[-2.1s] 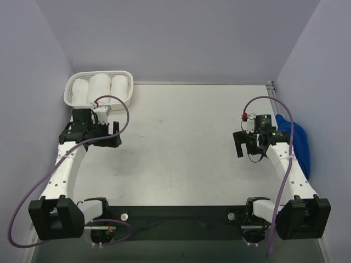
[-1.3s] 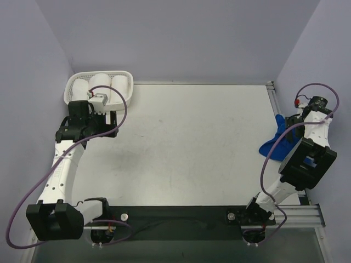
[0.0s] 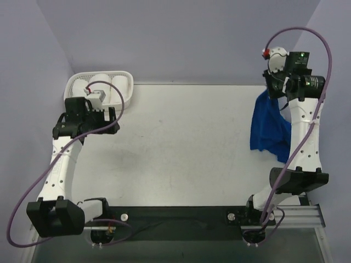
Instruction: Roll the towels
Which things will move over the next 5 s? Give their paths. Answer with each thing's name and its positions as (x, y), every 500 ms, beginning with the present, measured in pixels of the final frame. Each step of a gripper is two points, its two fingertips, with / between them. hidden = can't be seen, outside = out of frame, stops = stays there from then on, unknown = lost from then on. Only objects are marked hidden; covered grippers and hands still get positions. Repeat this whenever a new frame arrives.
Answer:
blue towel: (271, 128) (196, 105) (198, 143) (203, 155) (203, 155) (199, 153) (193, 152) (191, 153) (191, 153) (191, 152) (185, 150)
robot's left gripper: (101, 125)/(119, 126) (93, 123)/(109, 120) (133, 137)/(143, 147) (173, 170)/(173, 185) (189, 177)/(187, 186) (194, 174)/(194, 174) (154, 142)/(156, 142) (148, 139)/(152, 142) (153, 147)/(159, 153) (150, 150)/(150, 150) (137, 144)/(137, 144)
robot's right gripper: (270, 92)/(270, 92) (225, 89)/(225, 89) (227, 145)/(235, 140) (249, 154)/(257, 152) (253, 154)/(261, 154) (256, 147)/(264, 147) (246, 145)/(253, 144) (239, 163)/(242, 162) (232, 172)/(236, 170) (242, 158)/(242, 158) (228, 135)/(230, 134)

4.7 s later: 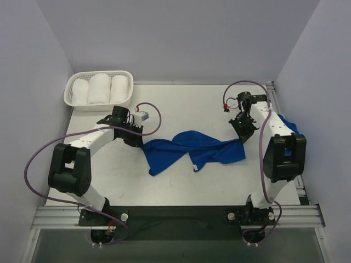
blue towel: (191, 151) (181, 149) (179, 148) (179, 148) (179, 148) (179, 148) (179, 148) (178, 147) (185, 120) (185, 117) (182, 142)
robot's left gripper: (143, 146)/(143, 146) (134, 141)/(135, 141) (128, 141)/(138, 142) (128, 136)/(140, 138) (132, 136)/(144, 142) (135, 138)/(144, 146) (134, 137)/(140, 142) (135, 134)/(135, 134) (125, 96)/(125, 96) (112, 101)/(113, 101) (109, 118)/(109, 118)
robot's right gripper: (242, 143)/(242, 143) (227, 138)/(234, 134) (234, 145)/(240, 146) (227, 148)/(231, 149) (225, 150)/(225, 150) (226, 152)/(226, 152) (228, 152)/(228, 152) (234, 148)/(234, 148) (252, 107)/(252, 107) (266, 108)/(266, 108) (270, 123)/(270, 123)

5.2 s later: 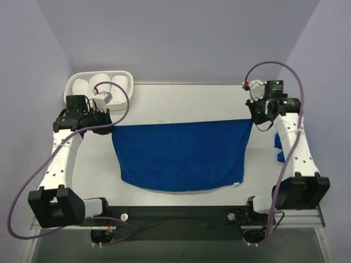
blue towel: (181, 155) (180, 150) (179, 145) stops
robot's left gripper: (115, 128)/(115, 128) (120, 133)/(120, 133) (118, 122)/(125, 123) (115, 131)/(122, 137) (117, 163)/(122, 172) (123, 165)/(124, 168) (119, 160)/(120, 161) (112, 166)/(118, 170) (115, 164)/(117, 169) (125, 168)/(125, 175) (125, 167)/(125, 171)
robot's right gripper: (254, 120)/(254, 120) (235, 124)/(235, 124) (232, 116)/(235, 114) (238, 127)/(243, 124) (234, 159)/(236, 157) (233, 160)/(235, 158) (236, 159)/(238, 158) (236, 159)/(239, 158) (235, 160)/(237, 159) (233, 162)/(235, 161) (238, 169)/(239, 169)

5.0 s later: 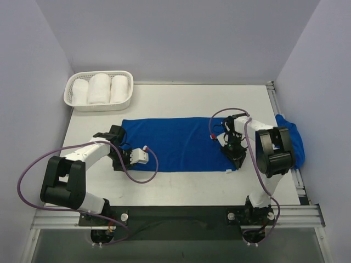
robot's left gripper: (125, 167)/(125, 171) (125, 169)/(125, 175) (125, 169)/(125, 171) (124, 166)/(124, 169) (124, 166)/(124, 170) (124, 165)/(124, 165) (124, 169)/(124, 169) (120, 163)/(121, 168) (115, 165)/(116, 167) stops

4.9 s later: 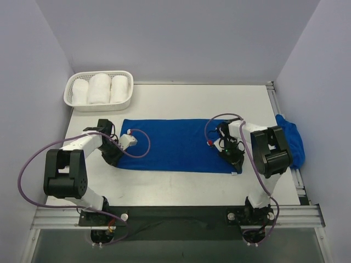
blue towel: (179, 146) (178, 147) (178, 147) (178, 147) (178, 147) (178, 147) (178, 147) (177, 144) (176, 140) (175, 133) (174, 143)
robot's left gripper: (115, 164)/(116, 166) (114, 164)/(116, 167) (115, 139)/(119, 144) (122, 125)/(128, 130) (122, 121)/(129, 126) (120, 117)/(128, 122) (123, 118)/(127, 120) (124, 118)/(124, 118) (121, 113)/(121, 113) (116, 106)/(116, 106) (115, 143)/(115, 143)
robot's right gripper: (239, 172)/(239, 171) (236, 171)/(239, 168) (234, 139)/(239, 136) (236, 123)/(240, 121) (232, 125)/(237, 124) (232, 122)/(236, 121) (231, 123)/(232, 123) (232, 118)/(232, 118) (232, 113)/(232, 113) (236, 111)/(236, 111) (231, 139)/(231, 139)

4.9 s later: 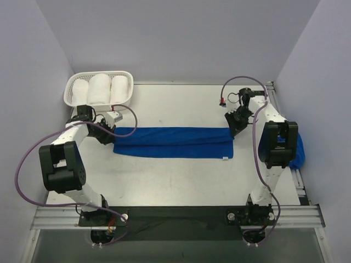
robot's left gripper: (115, 140)/(115, 140) (115, 145)/(115, 145) (110, 134)/(110, 134) (112, 150)/(112, 150) (112, 153)/(112, 153) (110, 147)/(110, 147) (109, 150)/(113, 154) (106, 123)/(111, 128) (108, 127)/(114, 131) (111, 127)/(117, 132) (114, 130)/(117, 133)
robot's right gripper: (232, 136)/(232, 136) (228, 141)/(228, 141) (231, 137)/(231, 137) (227, 152)/(227, 152) (229, 154)/(229, 154) (230, 152)/(230, 152) (229, 156)/(235, 152) (230, 130)/(234, 128) (226, 136)/(228, 135) stops

